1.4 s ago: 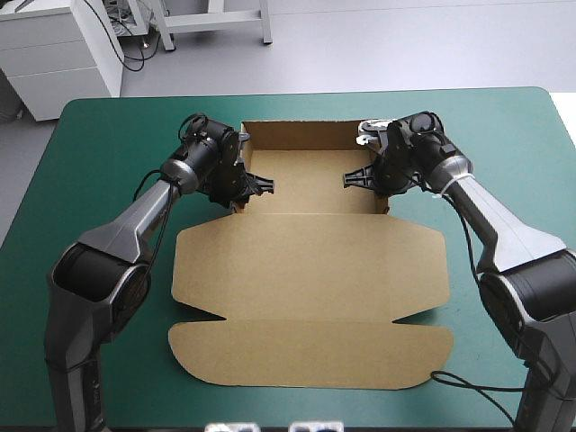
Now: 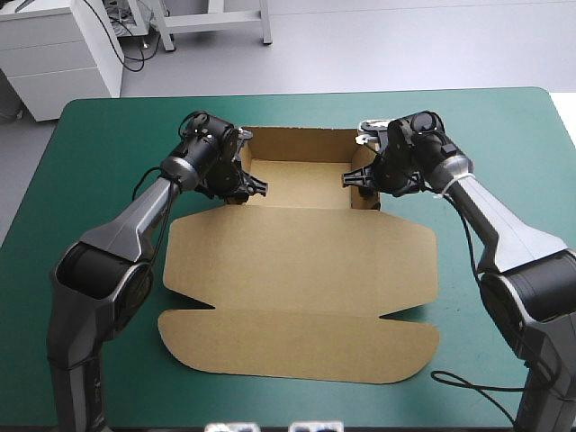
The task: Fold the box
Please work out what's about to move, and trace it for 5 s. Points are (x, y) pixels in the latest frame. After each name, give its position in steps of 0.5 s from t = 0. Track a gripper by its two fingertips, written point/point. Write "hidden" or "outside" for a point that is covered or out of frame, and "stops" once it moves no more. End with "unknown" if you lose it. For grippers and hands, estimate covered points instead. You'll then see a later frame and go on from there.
brown cardboard box with open lid: (300, 259) (300, 259) (300, 259) (300, 259) (300, 259) (305, 244) (323, 189) (477, 148) (479, 180) (473, 184) (473, 184)
left gripper: (229, 198)/(239, 199) (205, 158)/(229, 160) (182, 122)/(218, 126) (155, 187)/(181, 191) (129, 252)/(144, 256) (112, 303)/(119, 306) (116, 316)/(123, 320) (112, 315)/(119, 319) (116, 322)/(124, 326) (121, 327)/(129, 331) (121, 324)/(129, 328)
right gripper: (365, 195)/(398, 193) (368, 169)/(402, 167) (371, 144)/(407, 142) (367, 164)/(400, 163) (364, 184)/(393, 184) (369, 185)/(392, 186) (393, 139)/(402, 139) outside (560, 163)/(567, 166) (539, 155)/(574, 168) outside

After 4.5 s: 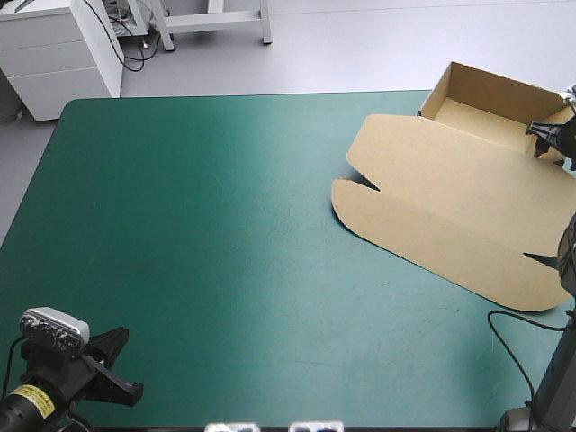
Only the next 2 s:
right gripper: (539, 155)/(574, 168) outside (515, 43)/(533, 41) (454, 139)/(464, 137) (450, 205)/(458, 203)

